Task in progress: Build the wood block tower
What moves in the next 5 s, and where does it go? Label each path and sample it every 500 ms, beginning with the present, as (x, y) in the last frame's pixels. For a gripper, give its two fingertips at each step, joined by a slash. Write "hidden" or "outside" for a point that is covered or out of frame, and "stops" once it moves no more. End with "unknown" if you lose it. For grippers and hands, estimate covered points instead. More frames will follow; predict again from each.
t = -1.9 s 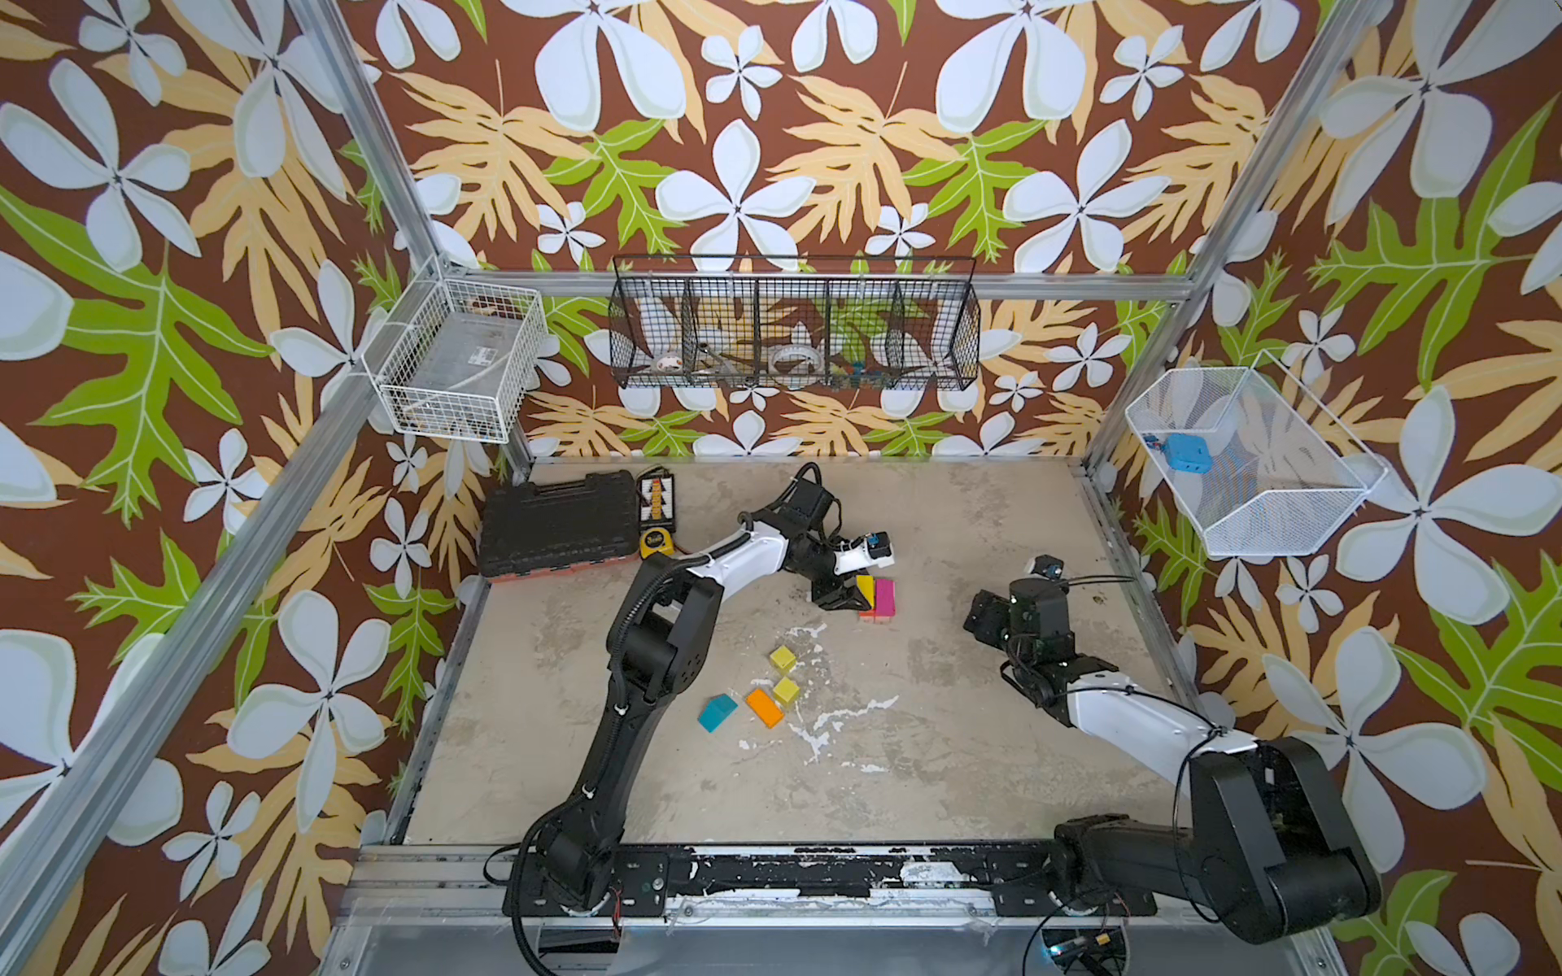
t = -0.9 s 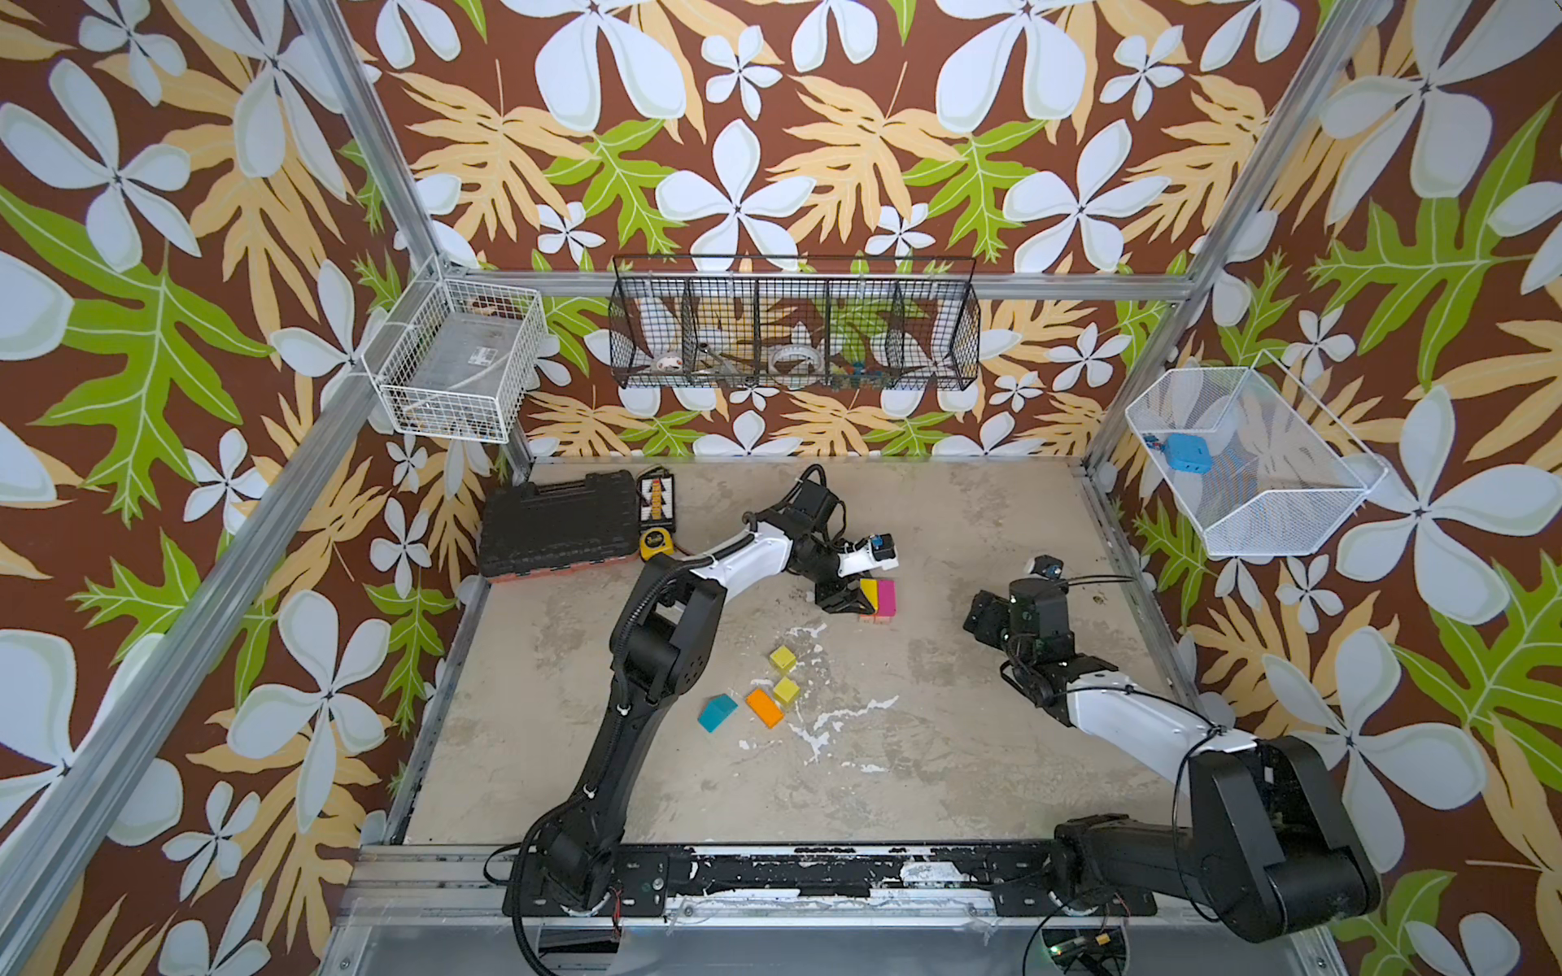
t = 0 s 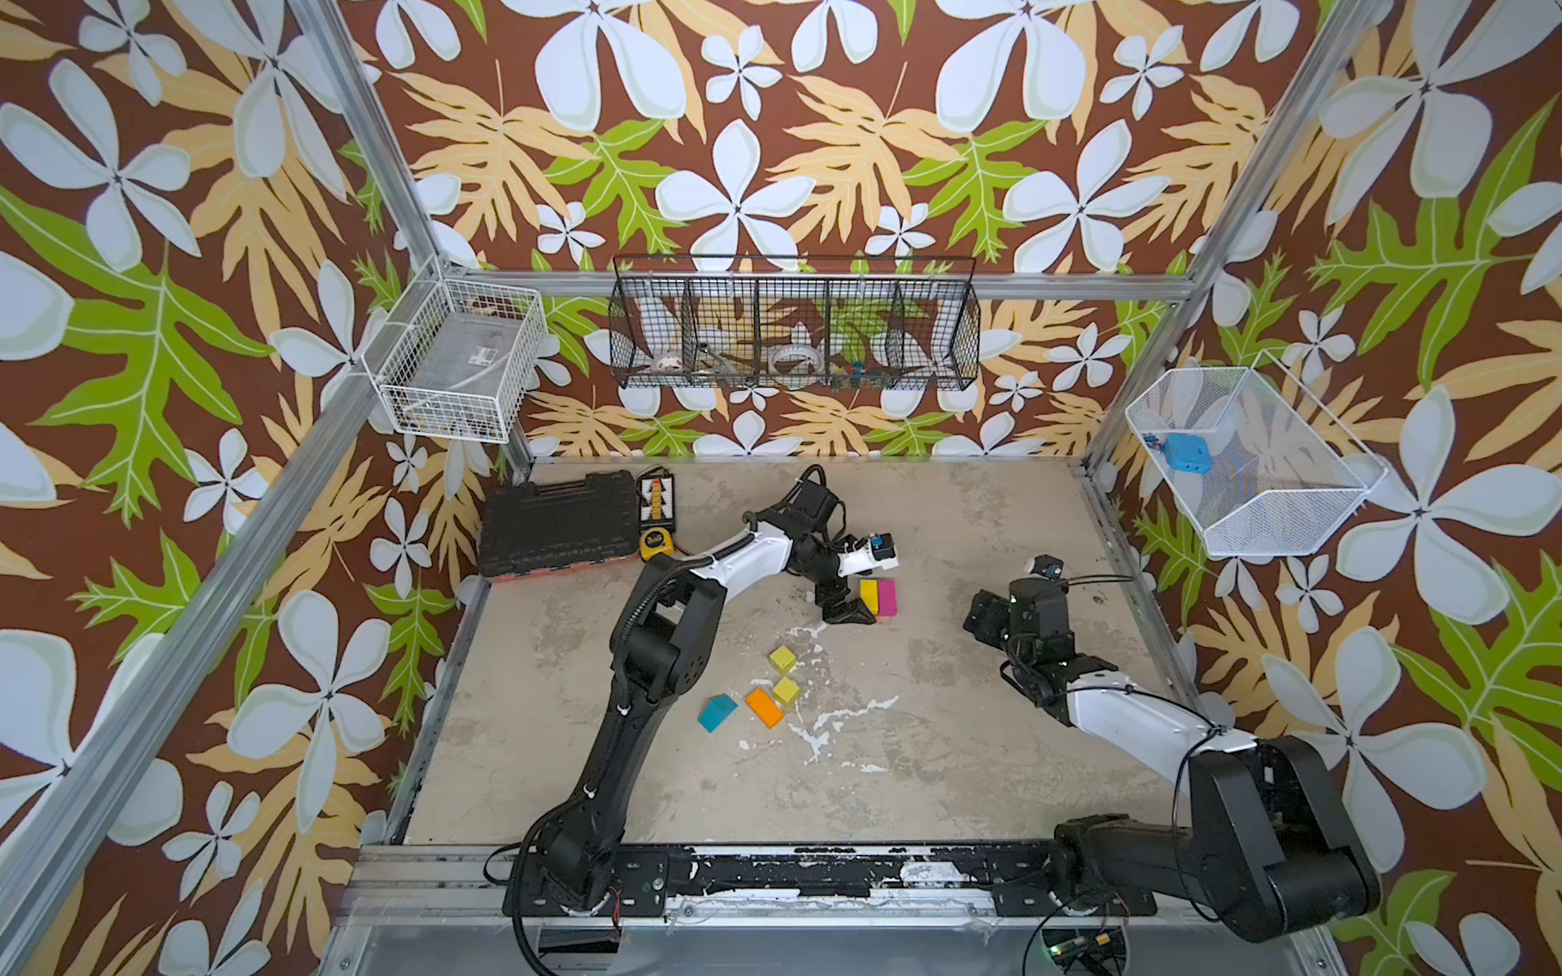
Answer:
robot's left gripper: (875, 573)/(877, 621) (872, 553)/(879, 606) (713, 594)/(770, 621) (619, 637)/(682, 635) (626, 656)/(687, 643) (630, 657)/(691, 645) (631, 657)/(691, 644) (633, 657)/(693, 646) (643, 654)/(703, 647) (662, 652)/(720, 654) (671, 652)/(728, 657)
robot's right gripper: (975, 599)/(1022, 617) (975, 598)/(1021, 616) (973, 594)/(1022, 614) (855, 608)/(909, 610) (784, 654)/(831, 643) (774, 667)/(814, 650) (773, 663)/(802, 648) (777, 659)/(791, 652) (837, 616)/(851, 614) (906, 591)/(920, 592) (899, 587)/(913, 586)

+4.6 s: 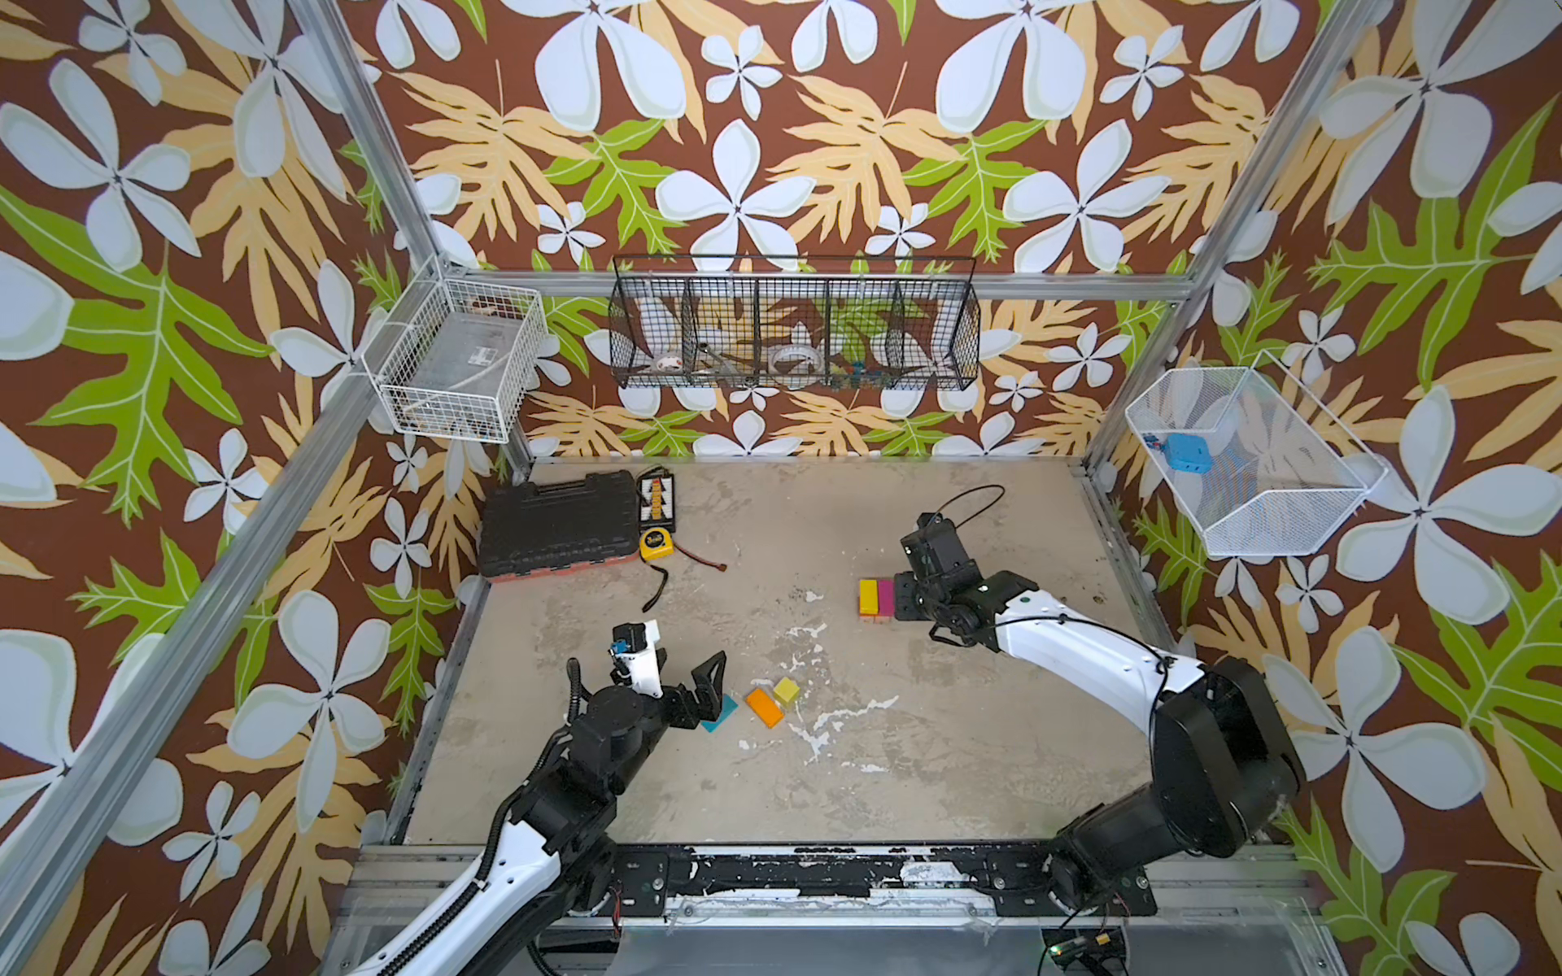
robot's right gripper: (904, 590)/(918, 590) (894, 587)/(908, 587) (884, 589)/(898, 589) (881, 590)/(894, 590) (880, 591)/(893, 591) (878, 591)/(896, 591) (875, 590)/(898, 590) (878, 598)/(905, 599) (871, 599)/(897, 600) (874, 595)/(903, 596) (880, 609)/(925, 608)

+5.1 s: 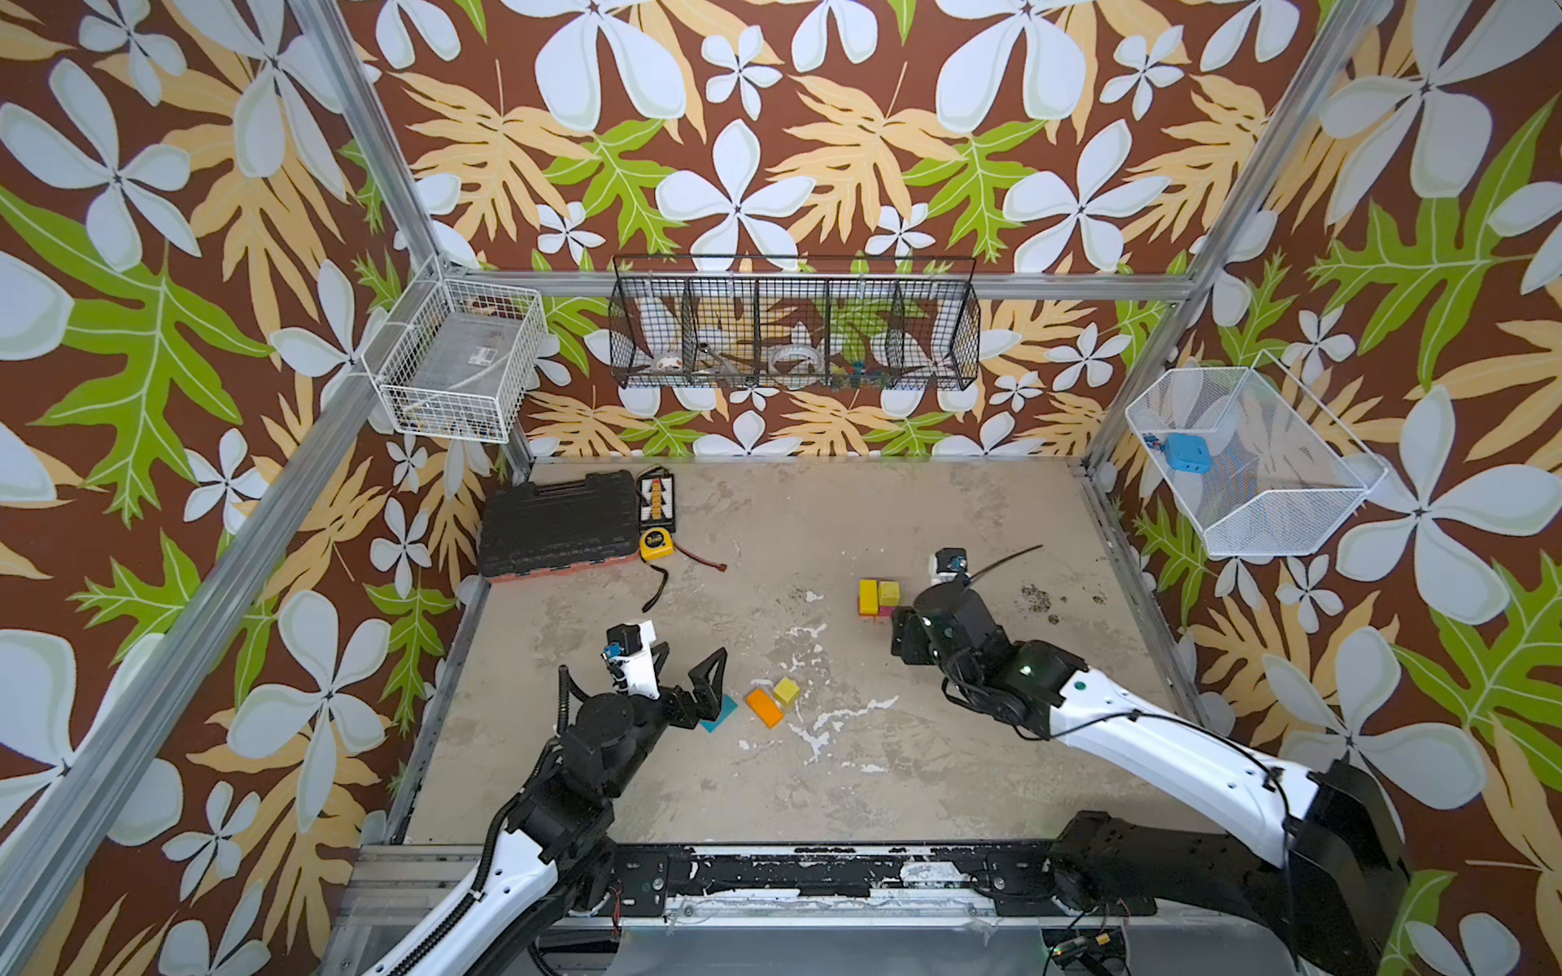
yellow square block: (786, 691) (786, 691) (786, 691) (786, 691) hidden hidden (822, 622) (828, 553) (845, 561) (866, 578) (871, 586)
robot's left gripper: (670, 647)/(725, 653) (744, 684)/(785, 703) (771, 679)/(811, 702) (779, 681)/(815, 702) (786, 688)/(807, 701) (787, 688)/(805, 699) (818, 616)/(836, 628) (817, 536)/(834, 551) (849, 551)/(857, 571) (871, 568)/(875, 588) (875, 581)/(877, 600)
robot's right gripper: (893, 613)/(940, 614) (1018, 605)/(1069, 630) (1009, 599)/(1058, 625) stops

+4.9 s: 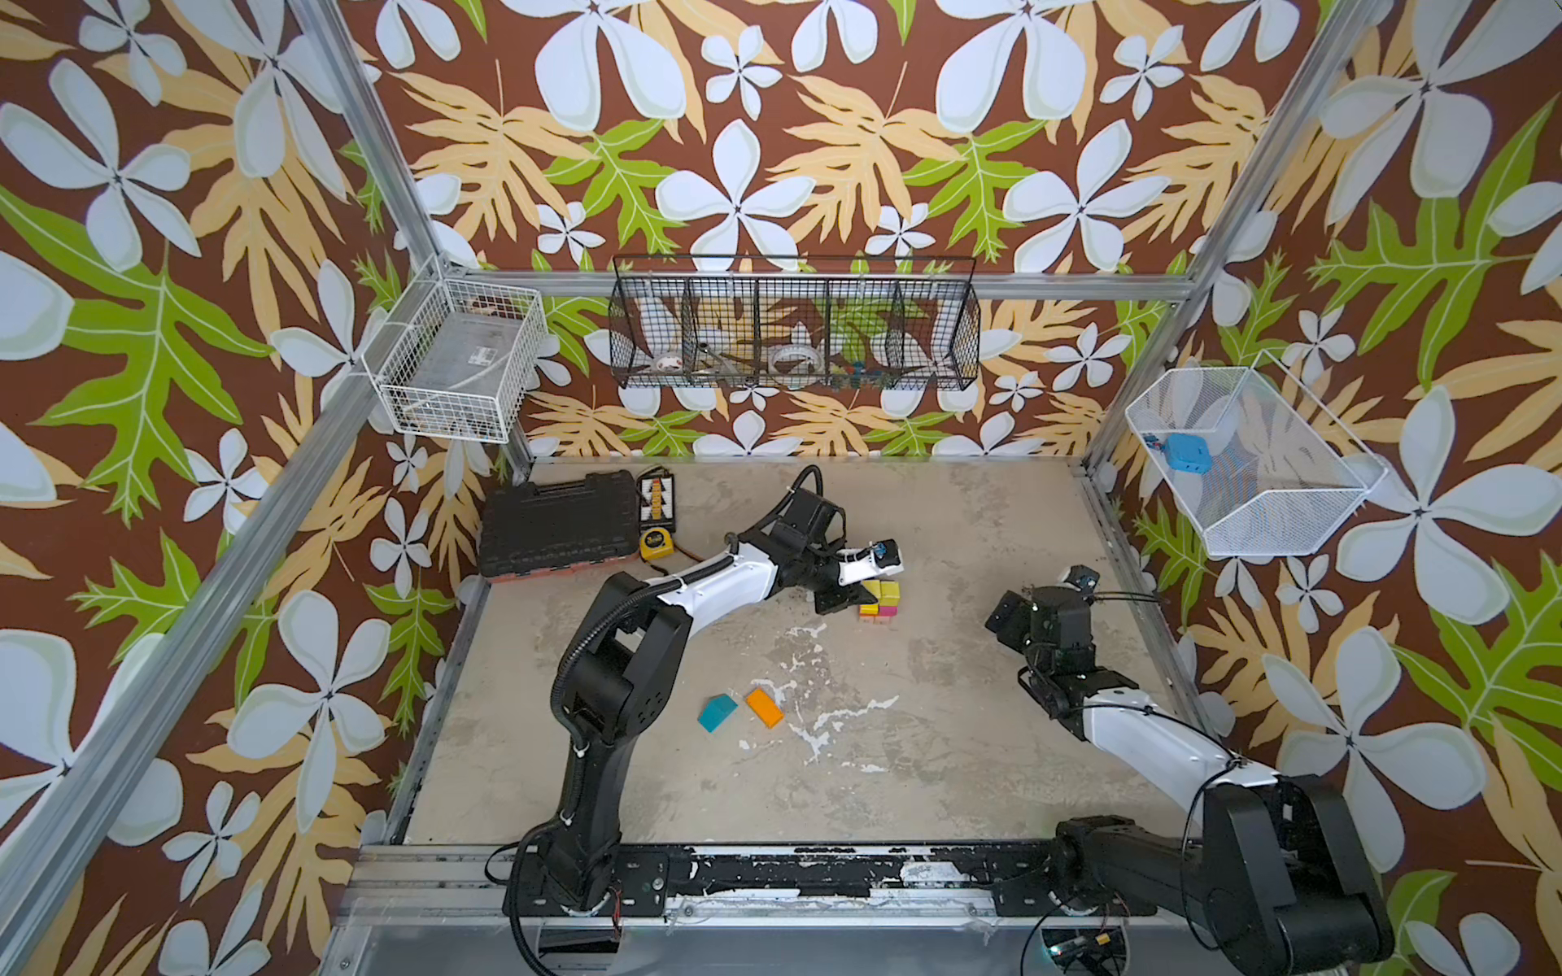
robot's left gripper: (875, 580)/(877, 599) (872, 583)/(874, 601) (874, 583)/(876, 601) (876, 582)/(877, 599) (876, 582)/(877, 600) (876, 583)/(878, 600) (875, 563)/(879, 617) (790, 546)/(831, 602) (592, 637)/(658, 617) (592, 646)/(651, 626) (611, 651)/(669, 635)
robot's right gripper: (1004, 599)/(1054, 625) (1003, 598)/(1053, 624) (1003, 598)/(1053, 624) (1003, 598)/(1052, 624) (1002, 598)/(1052, 625) (1002, 599)/(1052, 625) (1002, 599)/(1052, 625) (1000, 596)/(1051, 623) (962, 589)/(1019, 612) (808, 693)/(864, 680) (770, 744)/(819, 721)

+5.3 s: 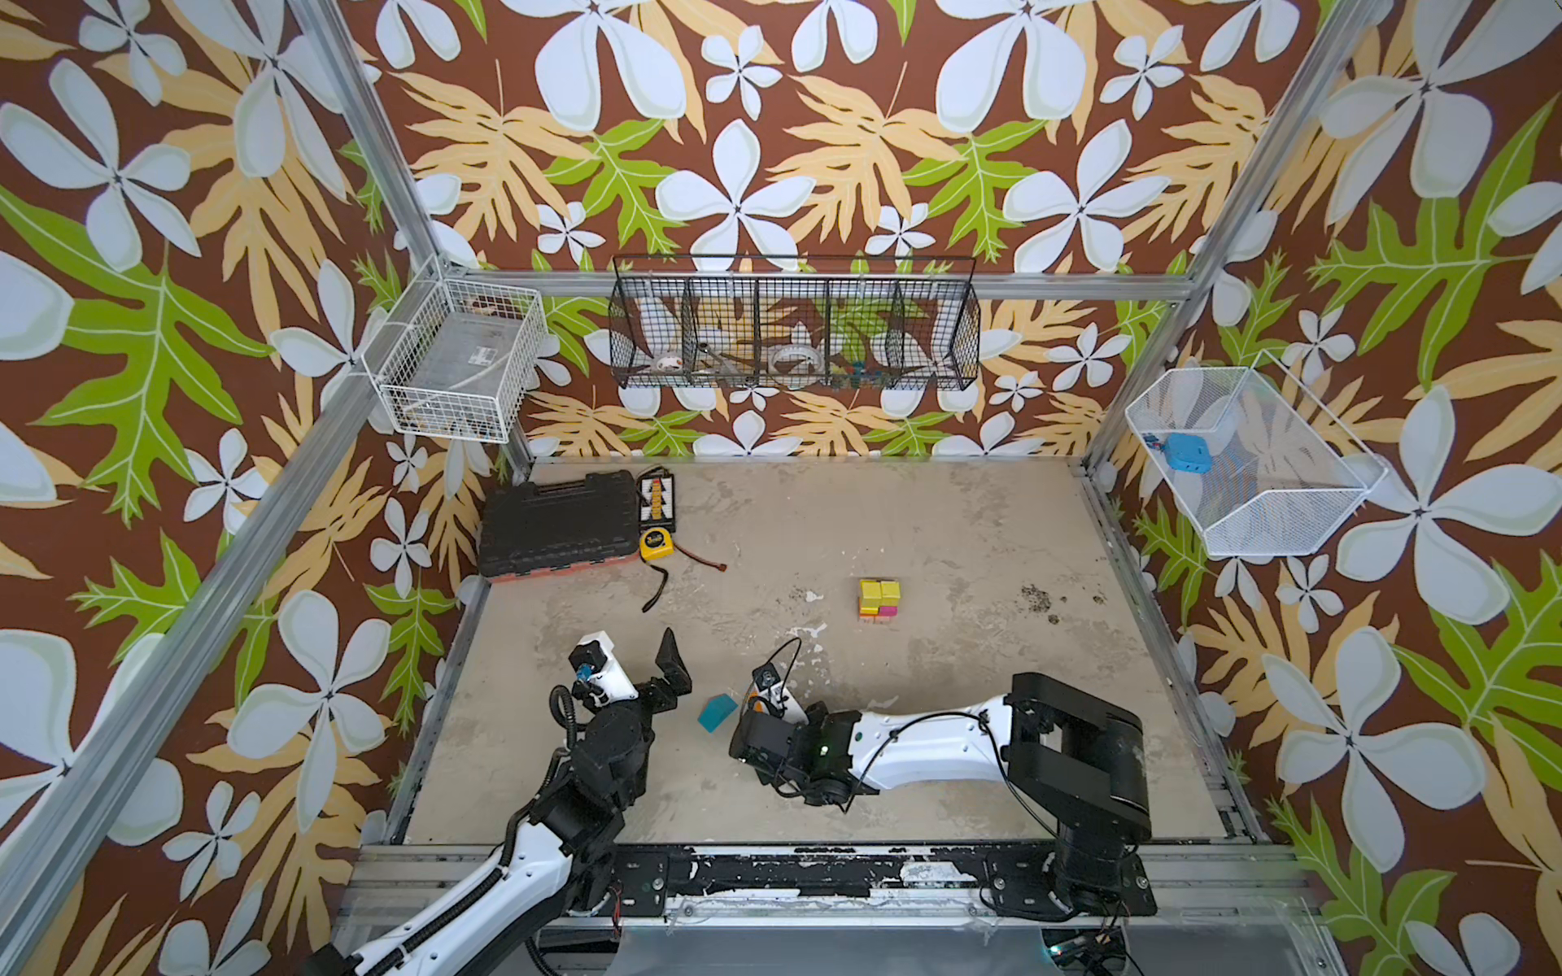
robot's right gripper: (761, 741)/(805, 717) (803, 705)/(851, 692) (827, 699)/(880, 690) (833, 684)/(885, 678) (839, 681)/(894, 673) (843, 691)/(900, 694) (744, 688)/(803, 682) (744, 698)/(797, 686) (755, 696)/(791, 688) (752, 649)/(785, 642) (797, 546)/(835, 540)

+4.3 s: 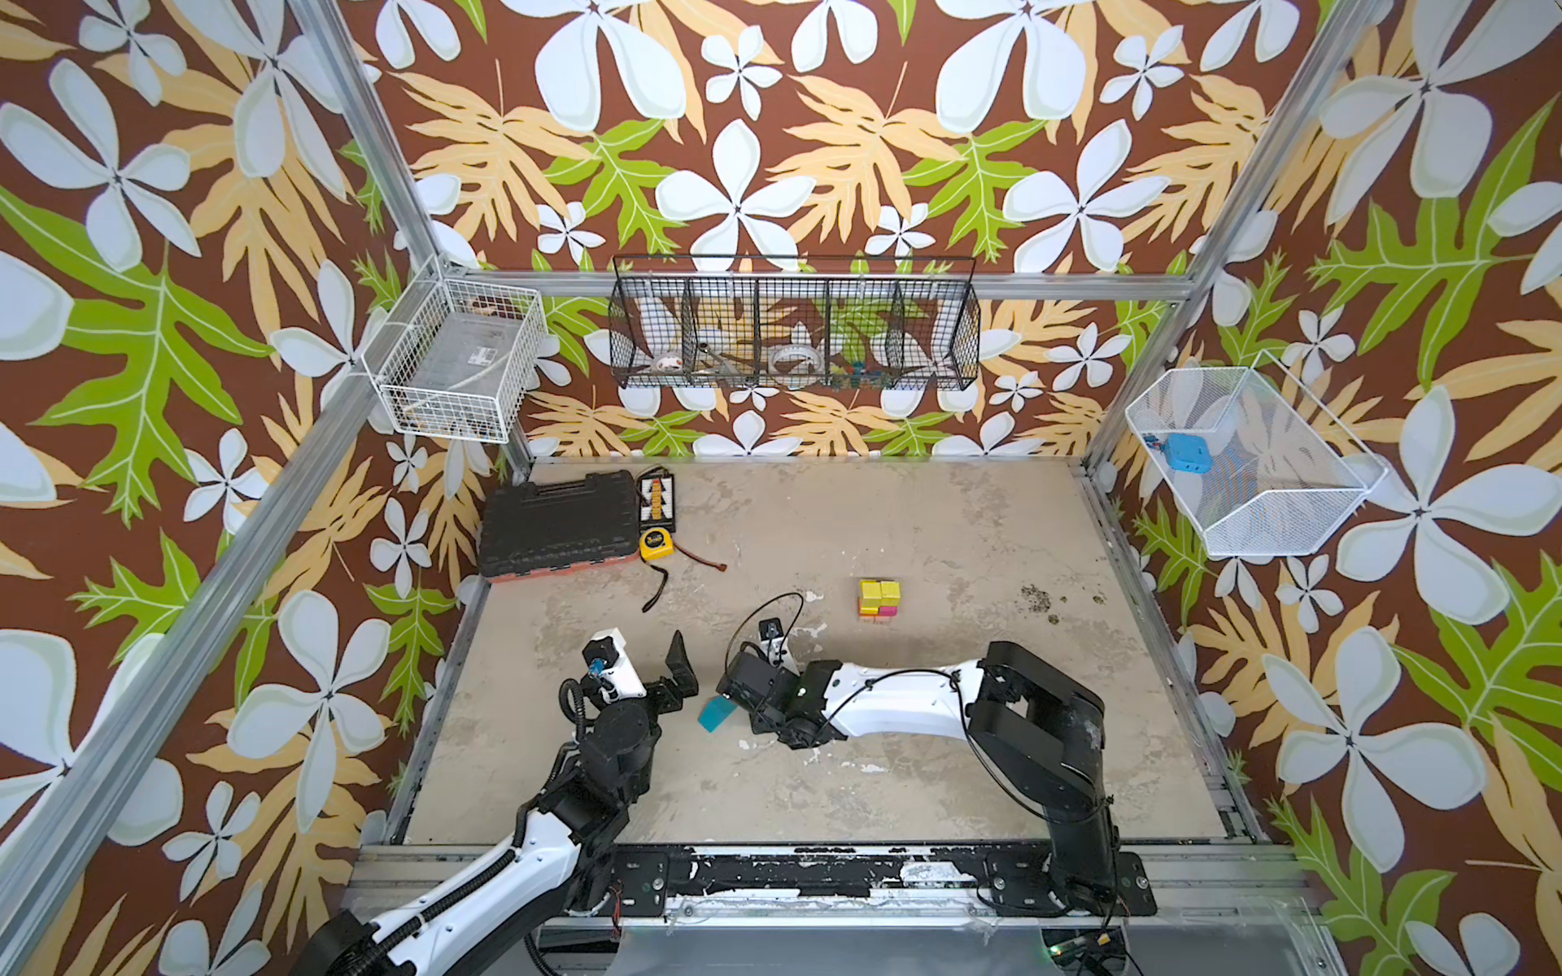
robot's left gripper: (615, 648)/(678, 634) (616, 649)/(679, 635) (619, 647)/(682, 633) (620, 647)/(682, 633) (641, 643)/(703, 639) stops
robot's right gripper: (758, 697)/(790, 690) (777, 576)/(813, 569) (858, 527)/(899, 524) (964, 521)/(1005, 523) (926, 565)/(962, 564) (893, 576)/(926, 574) (871, 582)/(903, 579) stops

